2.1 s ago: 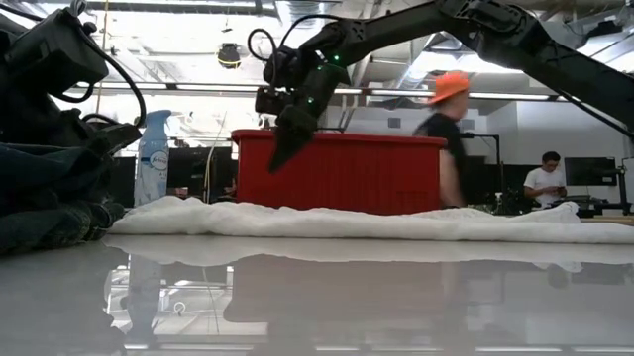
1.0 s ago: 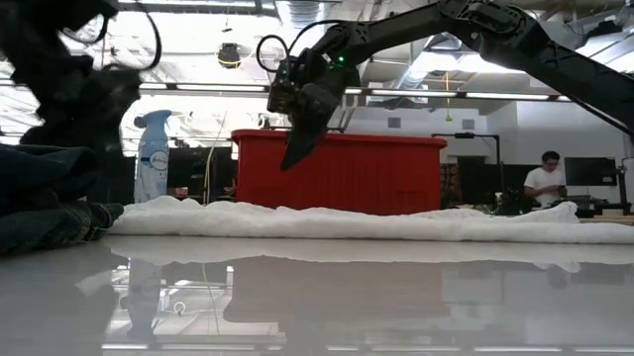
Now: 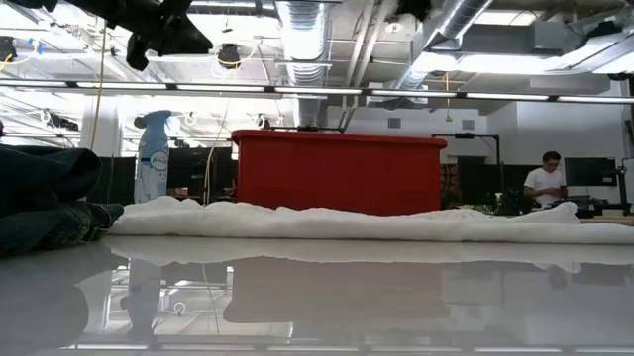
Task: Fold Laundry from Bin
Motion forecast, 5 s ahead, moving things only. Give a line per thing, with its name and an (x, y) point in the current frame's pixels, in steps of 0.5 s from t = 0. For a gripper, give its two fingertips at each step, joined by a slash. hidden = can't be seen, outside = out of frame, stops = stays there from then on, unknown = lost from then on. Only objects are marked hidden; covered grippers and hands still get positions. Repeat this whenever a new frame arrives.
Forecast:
robot's left gripper: (210, 49)/(213, 46) (217, 80)/(220, 78) (225, 118)/(228, 116) (231, 116)/(235, 111) (231, 117)/(238, 110) (230, 119)/(236, 112) (231, 119)/(237, 112) (227, 125)/(233, 118) stops
robot's right gripper: (392, 7)/(389, 17) (390, 94)/(391, 100) (301, 133)/(304, 141) (293, 188)/(301, 195) (286, 193)/(304, 203) (283, 195)/(300, 204) (277, 208)/(291, 215) (283, 209)/(288, 212) (275, 207)/(296, 217) (274, 209)/(293, 218) (278, 212)/(298, 220)

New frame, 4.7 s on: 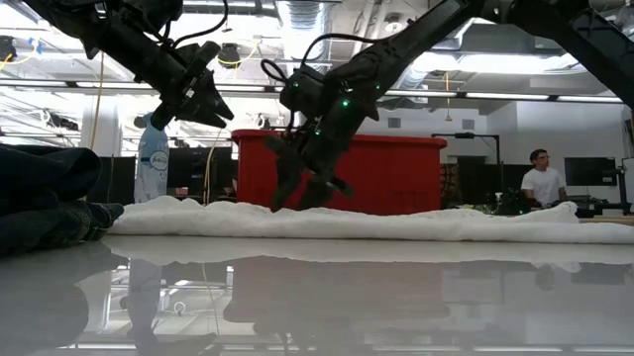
robot's left gripper: (227, 124)/(234, 117) (229, 123)/(235, 116) (228, 125)/(234, 118) (227, 127)/(233, 120) (224, 130)/(230, 123) (222, 133)/(228, 126) (221, 133)/(227, 127) (221, 133)/(227, 127) (221, 133)/(227, 126) (217, 137)/(222, 129) (196, 166)/(196, 165)
robot's right gripper: (273, 211)/(293, 219) (284, 218)/(305, 225) (290, 227)/(305, 230) (288, 216)/(289, 217) (272, 202)/(294, 212) (268, 207)/(287, 207) (264, 207)/(282, 206) (267, 209)/(279, 208) (274, 207)/(274, 207) (271, 179)/(271, 179) (270, 186)/(278, 188)

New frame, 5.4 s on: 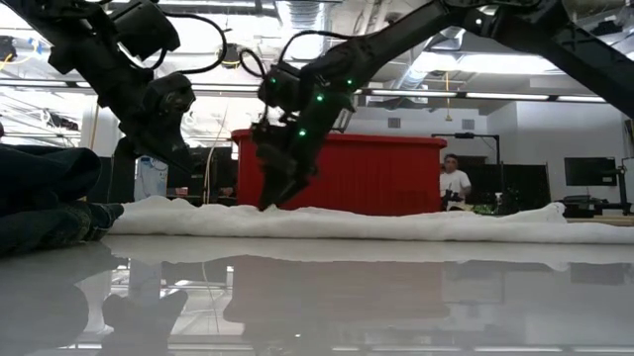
robot's left gripper: (195, 167)/(196, 166) (196, 168)/(196, 167) (195, 168)/(196, 168) (183, 179)/(183, 178) (167, 214)/(167, 214) (160, 233)/(160, 233) (156, 239)/(156, 239) (170, 230)/(170, 230) (146, 213)/(146, 213) (158, 184)/(163, 180) (129, 202)/(152, 185)
robot's right gripper: (264, 212)/(277, 210) (269, 212)/(278, 210) (276, 210)/(276, 210) (278, 188)/(278, 188) (269, 186)/(269, 186) (259, 162)/(259, 162) (256, 171)/(256, 171) (266, 200)/(267, 200) (261, 196)/(261, 196) (259, 202)/(259, 202) (257, 201)/(257, 201)

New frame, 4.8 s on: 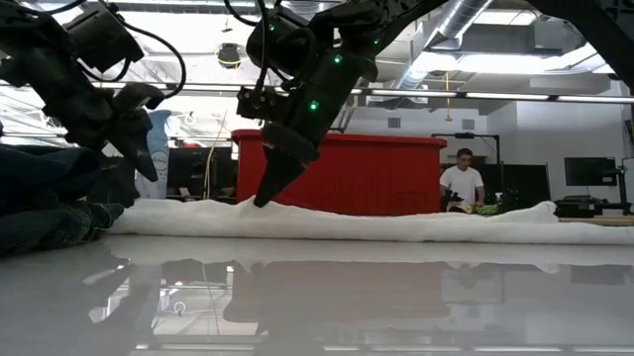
robot's left gripper: (144, 191)/(159, 176) (139, 199)/(163, 180) (150, 208)/(174, 189) (163, 199)/(164, 198) (160, 171)/(160, 171) (148, 162)/(148, 162) (138, 168)/(138, 168) (134, 169)/(138, 165) (136, 172)/(151, 157) (176, 181)/(187, 170) (162, 201)/(174, 192)
robot's right gripper: (260, 203)/(260, 203) (256, 201)/(256, 201) (256, 200)/(256, 200) (256, 200)/(256, 200) (259, 202)/(259, 202) (257, 194)/(257, 193) (255, 194)/(255, 194) (254, 194)/(254, 194) (254, 194)/(254, 194) (256, 196)/(257, 196) (283, 209)/(283, 210)

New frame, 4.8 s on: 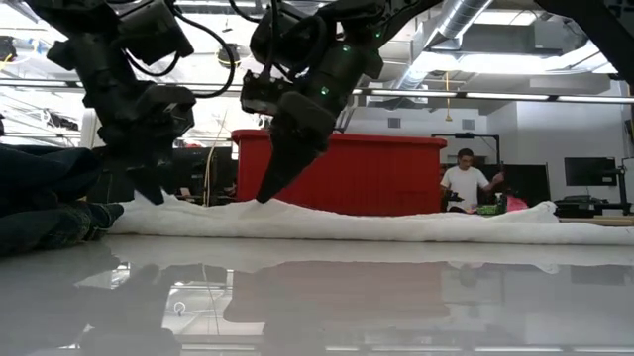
robot's left gripper: (167, 197)/(179, 187) (152, 204)/(163, 198) (149, 206)/(160, 200) (129, 229)/(141, 223) (127, 227)/(138, 220) (128, 223)/(143, 210) (146, 181)/(164, 162) (208, 111)/(223, 95) (199, 172)/(216, 167) (217, 184)/(232, 182) (205, 190)/(218, 190)
robot's right gripper: (263, 199)/(263, 200) (273, 180)/(273, 182) (241, 187)/(241, 188) (256, 204)/(257, 204) (256, 203)/(257, 203) (270, 182)/(270, 182) (317, 147)/(317, 148) (382, 174)/(387, 175) (400, 178)/(413, 180) (409, 198)/(416, 196) (416, 213)/(418, 210)

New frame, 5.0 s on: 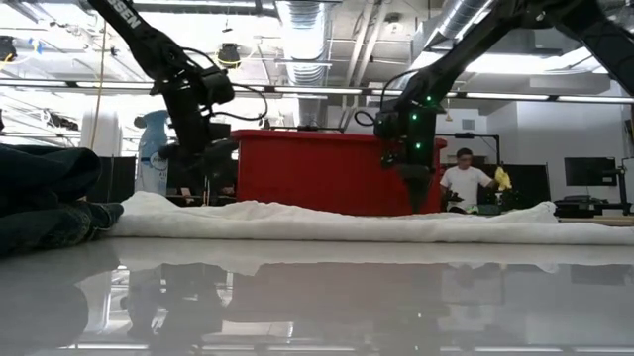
white towel: (332, 223) (332, 223) (332, 223) (332, 223) (332, 223) (333, 223) (335, 220) (338, 217) (340, 213) (335, 211) (335, 211)
robot's left gripper: (205, 190)/(218, 190) (189, 203)/(203, 204) (189, 219)/(203, 221) (190, 220)/(203, 222) (195, 220)/(198, 221) (197, 213)/(198, 213) (203, 201)/(203, 201) (205, 184)/(205, 184) (198, 182)/(198, 182) (203, 162)/(203, 162) (202, 161)/(202, 161)
robot's right gripper: (416, 213)/(418, 210) (417, 214)/(420, 211) (418, 214)/(420, 212) (427, 229)/(428, 227) (425, 222)/(425, 222) (420, 209)/(420, 209) (431, 199)/(431, 199) (434, 187)/(434, 187) (440, 171)/(440, 171) (445, 172)/(445, 172) (453, 175)/(453, 175)

